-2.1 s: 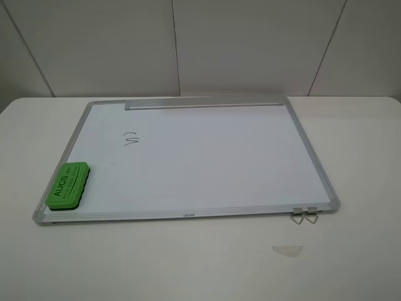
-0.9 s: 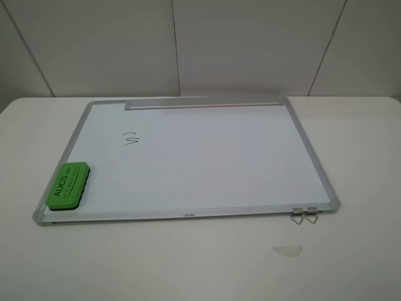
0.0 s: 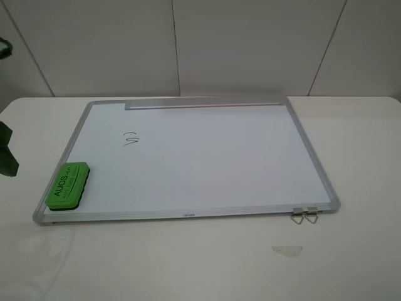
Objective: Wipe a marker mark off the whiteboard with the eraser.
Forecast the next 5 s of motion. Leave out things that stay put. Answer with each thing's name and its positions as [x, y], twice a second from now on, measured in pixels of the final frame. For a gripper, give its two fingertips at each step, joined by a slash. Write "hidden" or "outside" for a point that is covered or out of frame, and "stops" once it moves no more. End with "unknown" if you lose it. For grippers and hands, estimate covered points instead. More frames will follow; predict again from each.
green whiteboard eraser: [68, 186] [68, 186] [68, 186] [68, 186] [68, 186] [68, 186] [68, 186] [69, 187] [68, 187] [71, 163] [81, 107]
black robot gripper: [0, 186]/[14, 176] [14, 182]/[61, 171] [28, 184]/[70, 174] [41, 186]/[80, 176] [47, 185]/[85, 176] [51, 183]/[89, 175] [52, 188]/[91, 180] [53, 192]/[89, 186] [52, 192]/[86, 187] [54, 167]/[89, 164] [65, 109]/[98, 109]

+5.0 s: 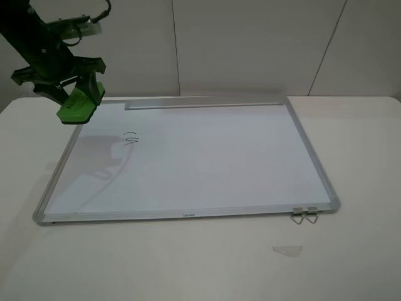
green whiteboard eraser: [81, 103] [106, 127] [128, 141] [150, 149] [160, 152] [146, 150] [132, 147] [130, 147] [118, 142] [93, 131] [76, 146]
black robot gripper: [66, 105]/[98, 105] [94, 125]/[118, 130] [118, 136]/[140, 144] [141, 143]/[161, 153] [151, 146]/[171, 157] [136, 144]/[158, 155] [122, 142]/[144, 152] [120, 142]/[142, 153] [107, 139]/[130, 147] [81, 130]/[108, 135] [62, 147]/[93, 149]

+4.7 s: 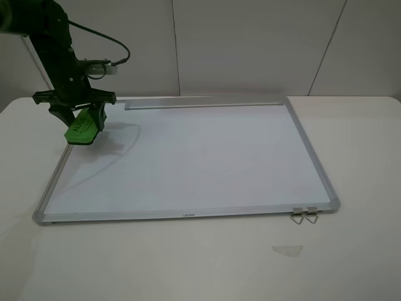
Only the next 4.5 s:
green whiteboard eraser: [85, 126] [72, 157] [59, 186] stops
black robot gripper: [72, 127]/[101, 130] [57, 159]/[88, 160] [43, 189]/[77, 187] [39, 186]/[74, 184] [23, 167]/[60, 164] [6, 169]/[24, 166] outside outside outside outside

